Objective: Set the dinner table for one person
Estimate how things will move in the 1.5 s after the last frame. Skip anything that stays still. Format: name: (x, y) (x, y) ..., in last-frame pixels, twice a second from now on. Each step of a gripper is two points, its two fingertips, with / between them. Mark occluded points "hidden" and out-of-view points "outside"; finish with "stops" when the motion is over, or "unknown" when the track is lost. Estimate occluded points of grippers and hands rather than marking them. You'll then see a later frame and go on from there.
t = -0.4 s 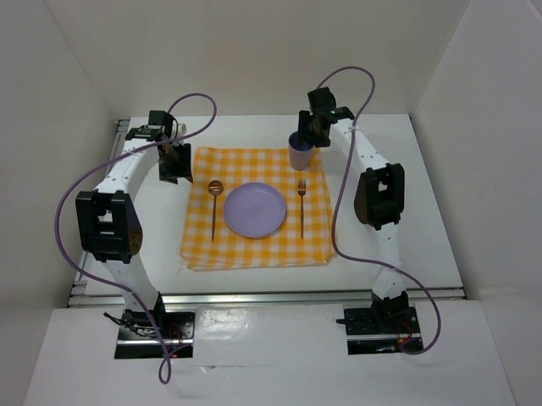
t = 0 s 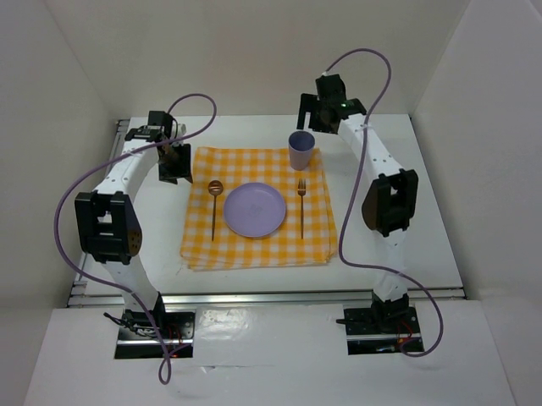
robot's left gripper: (178, 182)/(192, 181) (124, 194)/(140, 189) (121, 211)/(139, 209) (124, 223)/(142, 221)
robot's right gripper: (302, 127)/(327, 130) (366, 172)/(393, 184) (363, 203)/(389, 217) (364, 214)/(391, 228)

